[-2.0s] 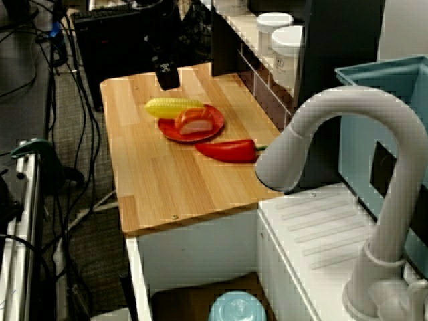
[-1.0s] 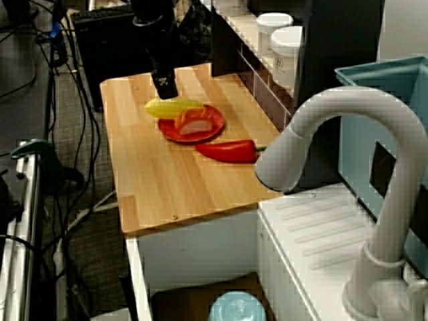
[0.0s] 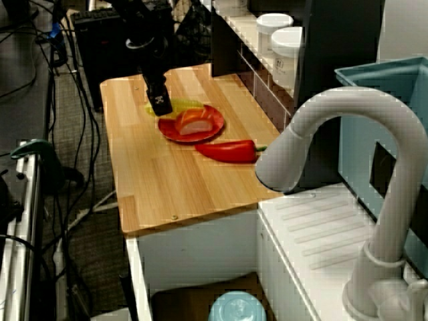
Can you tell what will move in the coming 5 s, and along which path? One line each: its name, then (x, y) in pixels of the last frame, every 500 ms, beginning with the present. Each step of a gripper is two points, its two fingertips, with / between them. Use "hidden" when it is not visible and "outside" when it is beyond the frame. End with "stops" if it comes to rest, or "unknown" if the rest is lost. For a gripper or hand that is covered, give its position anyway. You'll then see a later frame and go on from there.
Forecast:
yellow toy corn: (174, 108) (174, 108) (173, 107) (170, 96) (167, 85) (163, 89) (161, 98) (159, 126) (171, 145) (182, 165) (184, 168)
black robot gripper: (164, 114)/(167, 80) (168, 118)/(169, 88) (168, 120)/(169, 100) (161, 108)/(165, 89) (154, 96)/(160, 78) (146, 99)/(158, 79) (138, 107)/(158, 88) (136, 133)/(163, 114) (148, 154)/(174, 133) (160, 175)/(184, 153) (153, 179)/(178, 152)

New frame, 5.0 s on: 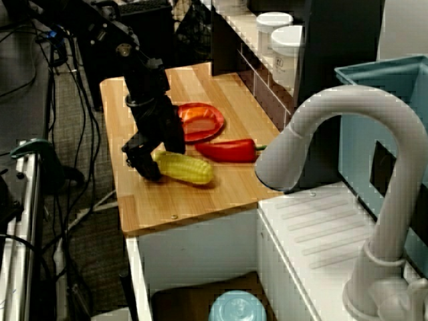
salmon sushi toy: (197, 121) (197, 121) (197, 121) (197, 121) (197, 121) (197, 121) (197, 121) (196, 120) (192, 120) (184, 81) (168, 60)
black robot gripper: (153, 179)/(178, 152) (153, 139)/(172, 118) (165, 111)/(177, 91) (180, 116)/(187, 92) (194, 121)/(198, 93) (197, 126)/(200, 96) (192, 130)/(197, 99) (193, 131)/(196, 106) (191, 132)/(193, 112) (183, 93)/(185, 74) (167, 72)/(170, 54)

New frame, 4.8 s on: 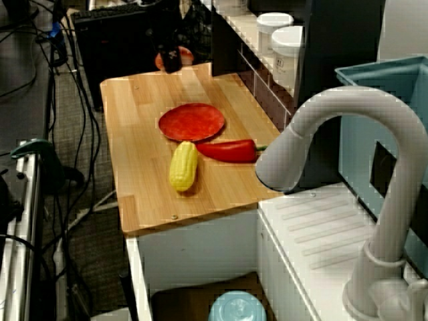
salmon sushi toy: (174, 60) (158, 62) (151, 66) (154, 74) (158, 82) stops
black robot gripper: (173, 72)/(176, 54) (158, 73)/(161, 56) (150, 77)/(153, 60) (152, 84)/(156, 67) (154, 90)/(158, 74) (165, 86)/(169, 65) (175, 81)/(179, 56) (194, 91)/(197, 63) (219, 111)/(220, 81) (227, 127)/(228, 95) (223, 140)/(227, 106)

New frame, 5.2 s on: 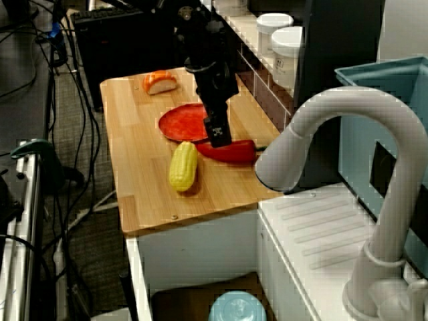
red chili pepper: (230, 151) (230, 151) (232, 148) (219, 120) (198, 81) (174, 53) (174, 25) (177, 4) (178, 2) hidden hidden
black robot gripper: (221, 146)/(225, 112) (225, 160)/(229, 127) (229, 166)/(231, 140) (217, 135)/(219, 111) (196, 94)/(198, 73) (169, 66)/(172, 47) (168, 37)/(171, 19) (171, 14)/(174, 0) (172, 12)/(175, 0) outside outside

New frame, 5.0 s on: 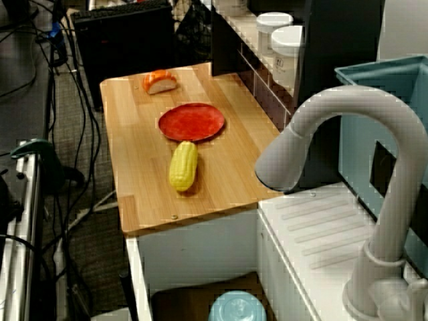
red chili pepper: hidden (169, 1) (171, 13) (175, 29) (173, 44) (161, 48) (151, 46) (141, 63) (156, 86) (180, 101) (183, 103)
black robot gripper: outside (165, 5)/(168, 0) (166, 20)/(169, 10) (168, 39)/(170, 23) (167, 57)/(169, 38) (155, 61)/(158, 43) (148, 60)/(151, 41) (137, 76)/(141, 58) (152, 99)/(155, 80) (175, 115)/(177, 94) (179, 117)/(182, 97)

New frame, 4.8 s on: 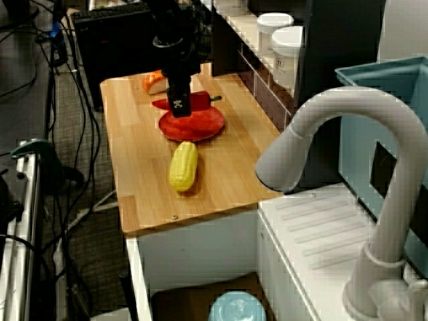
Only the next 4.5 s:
red chili pepper: (186, 102) (180, 106) (180, 115) (179, 122) (180, 120) (179, 122) (179, 122) (170, 114) (157, 80) (152, 59)
black robot gripper: (182, 116)/(184, 96) (176, 116)/(179, 95) (174, 111)/(177, 85) (174, 108)/(177, 79) (178, 115)/(181, 85) (189, 121)/(191, 91) (189, 132)/(191, 104) (181, 127)/(183, 106) (169, 92)/(171, 73) (163, 70)/(166, 51)

